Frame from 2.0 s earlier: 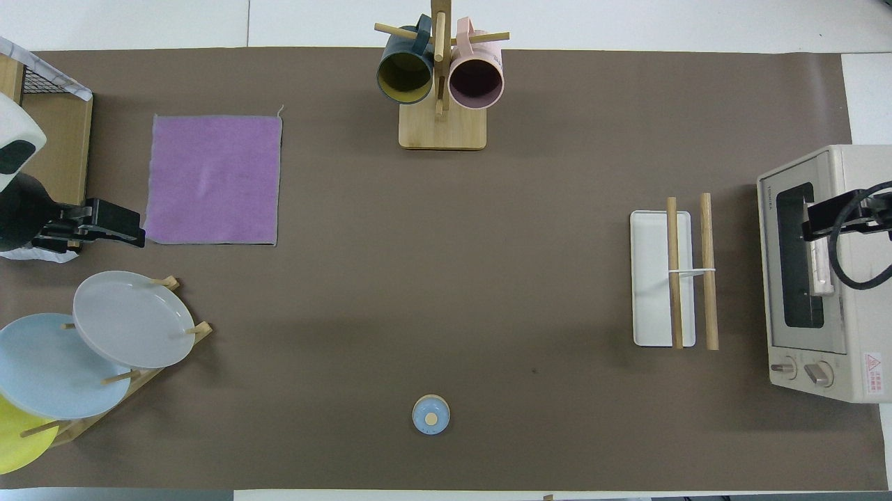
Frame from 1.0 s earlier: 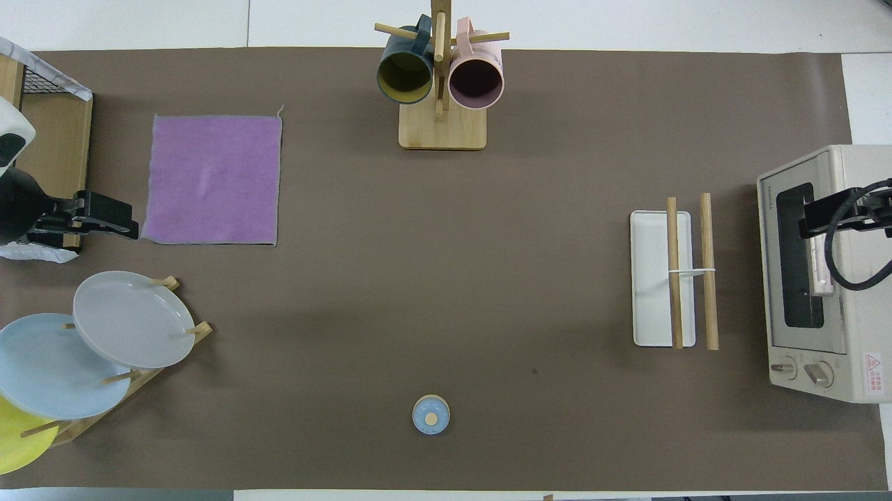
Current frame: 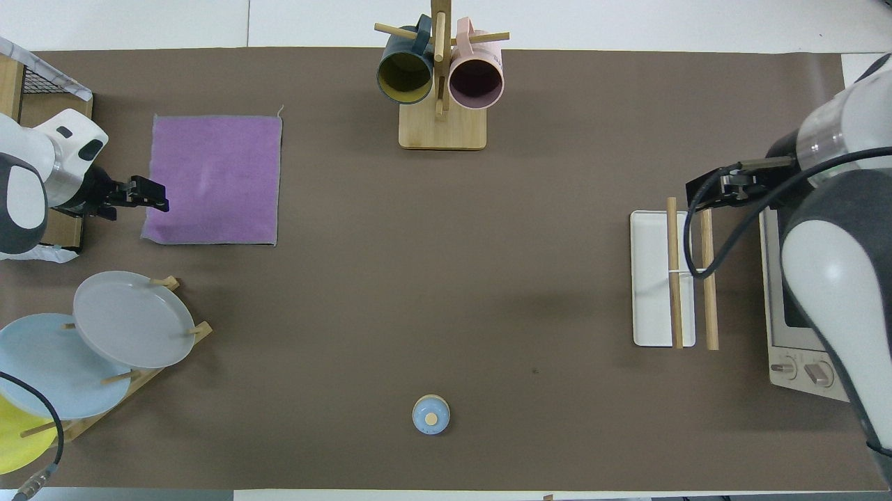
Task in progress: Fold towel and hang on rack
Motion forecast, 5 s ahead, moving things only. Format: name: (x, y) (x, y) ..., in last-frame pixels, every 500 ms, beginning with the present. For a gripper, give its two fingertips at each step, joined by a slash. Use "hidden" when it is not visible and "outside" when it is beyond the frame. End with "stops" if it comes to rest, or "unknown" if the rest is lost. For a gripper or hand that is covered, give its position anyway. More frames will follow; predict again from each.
purple and grey towel: (213, 180) (213, 180) (213, 180) (213, 180) (213, 180) (213, 179) (213, 177) (219, 175) (233, 177) (247, 180) (245, 182)
robot's left gripper: (159, 198)/(110, 206) (163, 217)/(117, 224) (169, 219)/(125, 226) (164, 219)/(132, 223) (157, 222)/(136, 224) (147, 222)/(147, 222) (138, 197)/(137, 197) (160, 187)/(160, 187) (201, 190)/(200, 190) (253, 220)/(252, 220) (254, 226)/(225, 219)
robot's right gripper: (771, 200)/(697, 204) (678, 197)/(608, 199) (640, 199)/(573, 200) (599, 209)/(533, 208) (572, 215)/(507, 214) stops

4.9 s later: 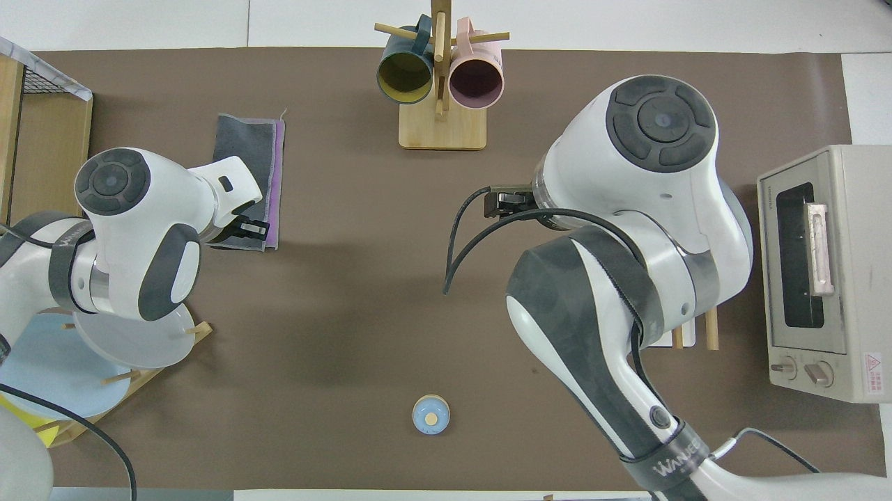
purple and grey towel: (245, 182) (245, 182) (245, 182) (245, 182) (245, 182) (244, 182) (244, 182) (244, 185) (254, 205) (291, 202) (300, 204)
robot's left gripper: (252, 225)/(230, 219) (216, 210)/(163, 200) (208, 201)/(164, 196) (225, 202)/(185, 197) (230, 207)/(198, 203) (223, 206)/(210, 204) (220, 206)/(218, 206) (217, 198)/(215, 198) (239, 186)/(237, 187) (275, 187)/(274, 189) (285, 182)/(284, 185)
robot's right gripper: (567, 216)/(503, 214) (567, 216)/(503, 214) (566, 215)/(502, 213) (562, 218)/(499, 216) (557, 220)/(495, 217) (546, 222)/(485, 209) (525, 232)/(467, 207) (471, 253)/(426, 205) (414, 273)/(380, 215) (373, 269)/(357, 202) (338, 280)/(326, 213)

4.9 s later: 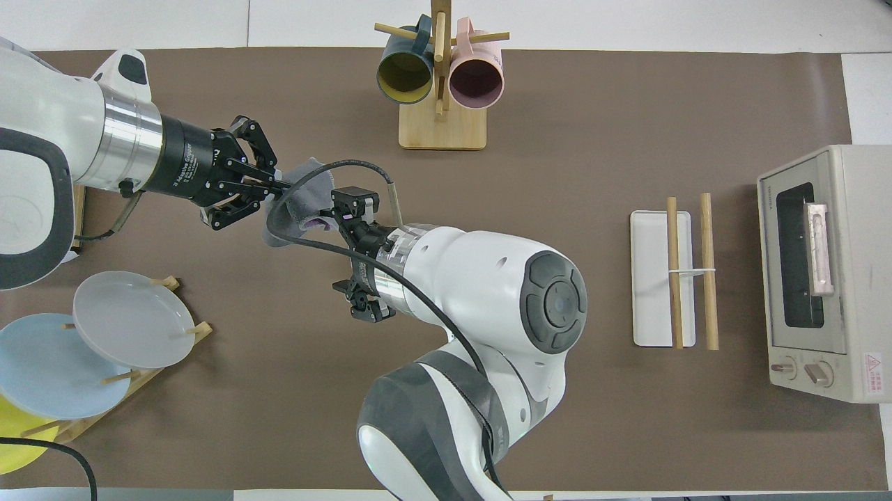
purple and grey towel: (300, 203) (301, 207) (307, 207) (309, 206) (309, 206) (309, 205) (307, 205) (308, 205) hidden (339, 270) (379, 276)
robot's left gripper: (285, 183)/(284, 185) (286, 185)/(285, 187) (292, 184)/(291, 187) (293, 183)/(293, 185) (292, 179)/(292, 182) (293, 179)/(293, 181) (294, 179)/(293, 181) (296, 179)/(296, 182) (300, 173)/(297, 191) (297, 148)/(284, 219) (273, 167)/(250, 231)
robot's right gripper: (339, 281)/(327, 215) (339, 264)/(333, 196) (330, 261)/(329, 190) (341, 247)/(337, 176) (334, 251)/(329, 181) (332, 243)/(327, 176) (324, 228)/(320, 194) (322, 212)/(321, 210) (322, 212)/(322, 211) (333, 242)/(332, 241) (408, 258)/(407, 258)

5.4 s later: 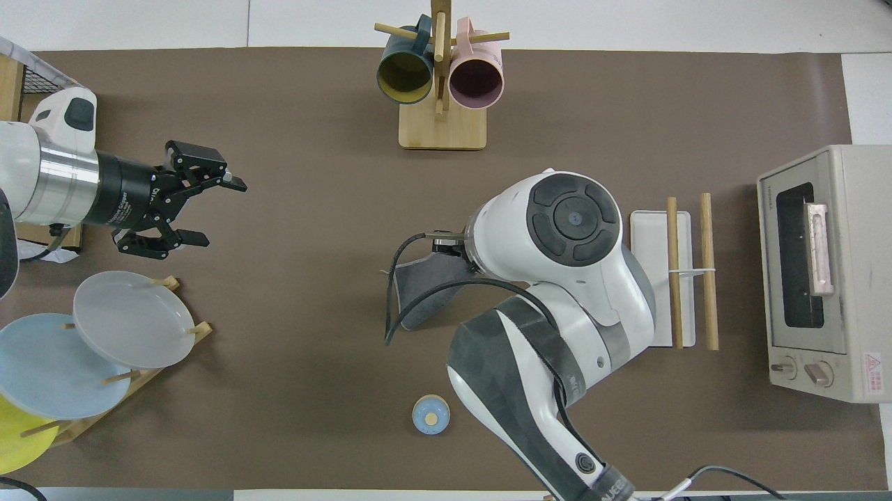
purple and grey towel: (433, 285) (546, 265) (653, 283) (677, 288) (691, 283) (698, 282) (705, 283) (705, 284) (696, 285) (684, 285) (684, 285)
robot's left gripper: (234, 182)/(200, 231) (191, 201)/(139, 223) (149, 205)/(83, 207) (145, 207)/(74, 204) (151, 220)/(79, 215) stops
robot's right gripper: (470, 250)/(468, 250) (578, 232)/(577, 232) (689, 253)/(688, 253) (723, 265)/(722, 265) (761, 265)/(759, 266) (759, 267)/(757, 267) (776, 273)/(775, 274) (774, 280)/(773, 280) (781, 280)/(762, 284) (826, 259)/(763, 275) (857, 265)/(789, 281)

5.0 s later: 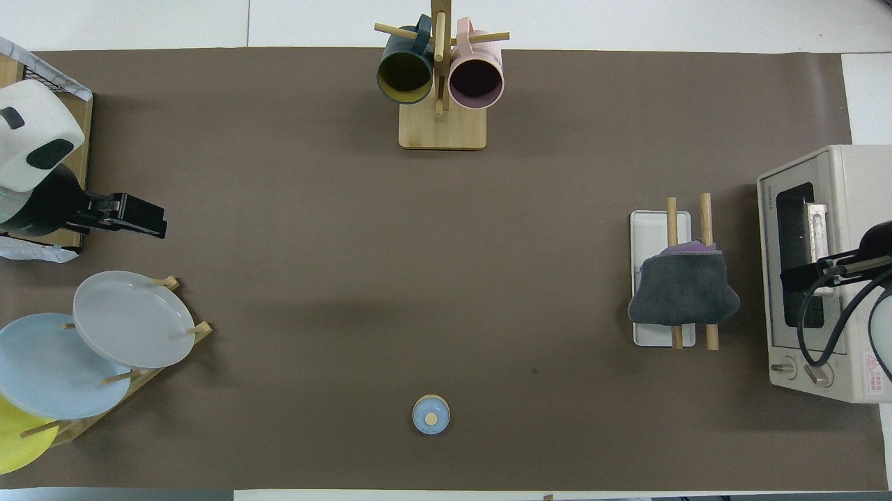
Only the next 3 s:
robot's right gripper: (856, 265)/(788, 280) (871, 280)/(795, 285) (852, 262)/(778, 266) (864, 250)/(789, 253) (875, 241)/(798, 243) (886, 241)/(808, 242) (886, 236)/(808, 238)

